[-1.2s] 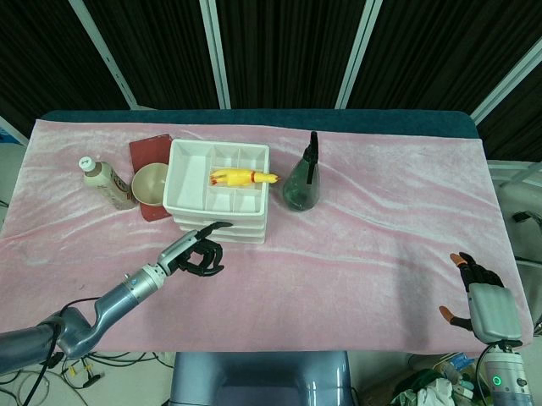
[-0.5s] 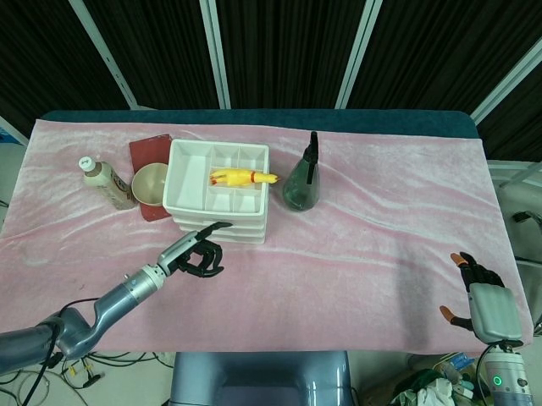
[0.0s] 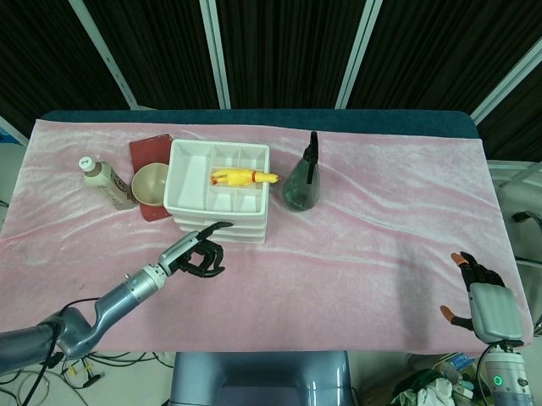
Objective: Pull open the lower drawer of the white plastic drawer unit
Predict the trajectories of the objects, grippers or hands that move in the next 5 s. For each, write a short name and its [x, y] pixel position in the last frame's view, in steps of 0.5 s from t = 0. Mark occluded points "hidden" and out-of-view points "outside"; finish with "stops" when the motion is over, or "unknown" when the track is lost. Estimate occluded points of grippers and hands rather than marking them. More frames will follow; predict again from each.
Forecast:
clear plastic drawer: [223, 211] [223, 211] [222, 212] [222, 214] [221, 219] [221, 225] [221, 232] [221, 239] [221, 244] stops
left robot hand: [224, 268] [224, 274] [223, 280] [222, 287] [222, 294] [220, 303] [219, 310] [217, 317] [217, 324] [212, 332] [191, 340]

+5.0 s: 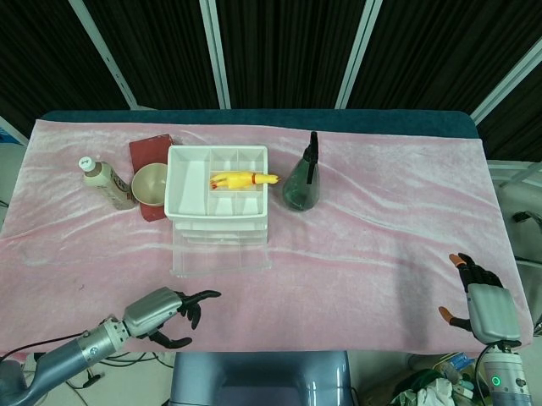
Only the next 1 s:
left robot hand: [191, 340] [112, 308] [71, 296]

